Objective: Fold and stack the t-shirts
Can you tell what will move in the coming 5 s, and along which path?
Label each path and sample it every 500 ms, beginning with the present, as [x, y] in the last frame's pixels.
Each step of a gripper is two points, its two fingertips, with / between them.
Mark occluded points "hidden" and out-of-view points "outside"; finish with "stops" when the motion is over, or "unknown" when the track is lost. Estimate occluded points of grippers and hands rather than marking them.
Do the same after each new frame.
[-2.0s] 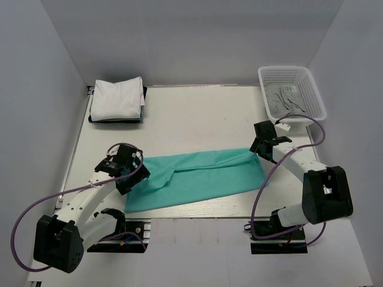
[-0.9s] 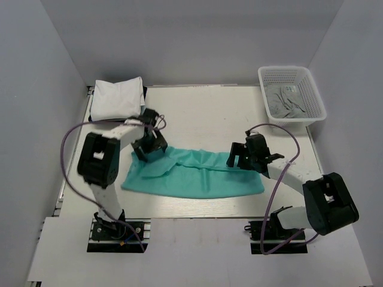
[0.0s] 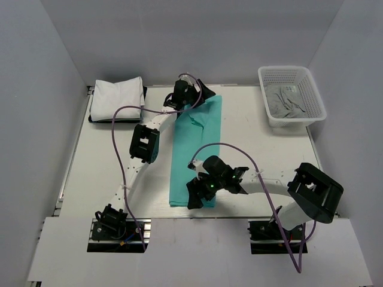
teal t-shirt: [195, 151] [196, 151] [196, 151] [196, 151] [196, 151] [197, 147] [197, 138] [197, 131] [197, 129] [197, 126] [197, 125]
robot's left gripper: [204, 101]/[214, 95] [195, 96]/[208, 91] [163, 149]/[180, 145] [159, 211]/[175, 207] [175, 206]/[178, 206] [179, 198]/[179, 198] [184, 170]/[184, 170] [183, 139]/[183, 139] [182, 134]/[182, 134] [181, 131]/[183, 130] [165, 119]/[180, 110]
robot's right gripper: [188, 208]/[198, 198] [193, 202]/[206, 192] [205, 197]/[221, 191] [207, 206]/[222, 202] [210, 202]/[217, 201] [217, 198]/[217, 198] [216, 171]/[216, 171] [218, 146]/[218, 146] [216, 136]/[216, 136] [215, 132]/[217, 132] [210, 110]/[221, 116]

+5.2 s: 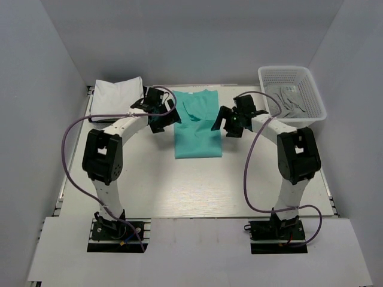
teal t-shirt: [197, 124] [197, 124] [198, 124] [198, 132] [196, 152] [197, 154] [195, 142] [193, 131] [191, 131] [191, 150] [192, 146]
robot's left gripper: [165, 130]/[181, 123] [170, 160]/[185, 155] [180, 156]/[181, 156] [177, 164]/[177, 164] [177, 181]/[177, 181] [179, 160]/[179, 160] [173, 139]/[173, 139] [170, 127]/[170, 127] [168, 137]/[168, 137] [166, 155]/[166, 155] [168, 133]/[168, 133]
robot's right gripper: [212, 129]/[226, 135] [215, 152]/[229, 158] [215, 153]/[219, 154] [218, 159]/[218, 159] [223, 181]/[223, 181] [223, 160]/[223, 160] [219, 141]/[219, 141] [216, 128]/[216, 128] [219, 140]/[219, 140] [219, 159]/[219, 159] [214, 132]/[214, 132]

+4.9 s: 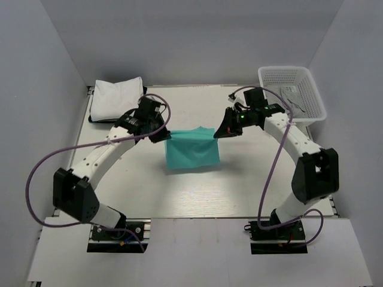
teal t-shirt: [192, 148] [191, 137] [191, 129] [191, 127] [194, 125] stops
robot's left gripper: [169, 137]/[169, 137] [168, 121]/[168, 121] [168, 117]/[174, 114] [165, 111]/[180, 104] [173, 112]/[186, 106] [171, 106]/[184, 100] [170, 104]/[186, 98] [182, 134]/[195, 127] [178, 134]/[192, 127] [169, 120]/[185, 115] [169, 125]/[181, 123]
robot's right gripper: [215, 137]/[215, 137] [211, 116]/[211, 116] [210, 112]/[214, 114] [205, 108]/[217, 112] [196, 108]/[206, 114] [201, 100]/[210, 106] [204, 104]/[214, 106] [206, 127]/[214, 133] [211, 128]/[220, 133] [214, 123]/[225, 124] [216, 124]/[228, 124]

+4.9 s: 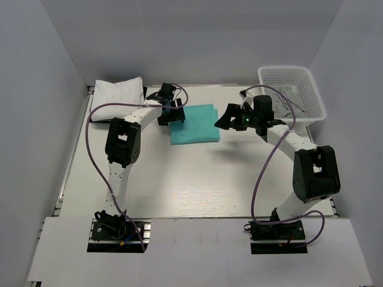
teal t-shirt: [194, 124] [194, 125] [189, 126] [178, 119] [163, 104] [146, 89] [130, 86] [121, 89] [118, 94] [117, 96] [117, 97]
robot's left gripper: [168, 125]/[182, 121] [172, 128]/[180, 126] [175, 125]/[175, 125] [164, 107]/[164, 107] [156, 90]/[156, 90] [138, 77]/[138, 77] [119, 72]/[119, 72] [101, 78]/[101, 78] [86, 89]/[105, 87] [107, 95]/[127, 90] [135, 113]/[153, 109]
robot's right gripper: [215, 124]/[227, 125] [217, 123]/[230, 124] [219, 125]/[232, 126] [220, 126]/[233, 127] [221, 125]/[234, 127] [220, 125]/[233, 127] [216, 121]/[228, 123] [213, 118]/[225, 121] [212, 119]/[224, 121] [219, 129]/[233, 130] [224, 143]/[238, 145]

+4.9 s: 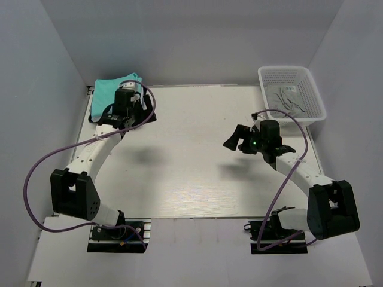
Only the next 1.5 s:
robot's left gripper: [136, 120]/[155, 116] [133, 96]/[150, 92] [137, 108]/[153, 104] [133, 94]/[152, 90]
robot's right gripper: [224, 144]/[238, 146] [222, 140]/[236, 143] [221, 139]/[235, 142] [223, 135]/[236, 137]

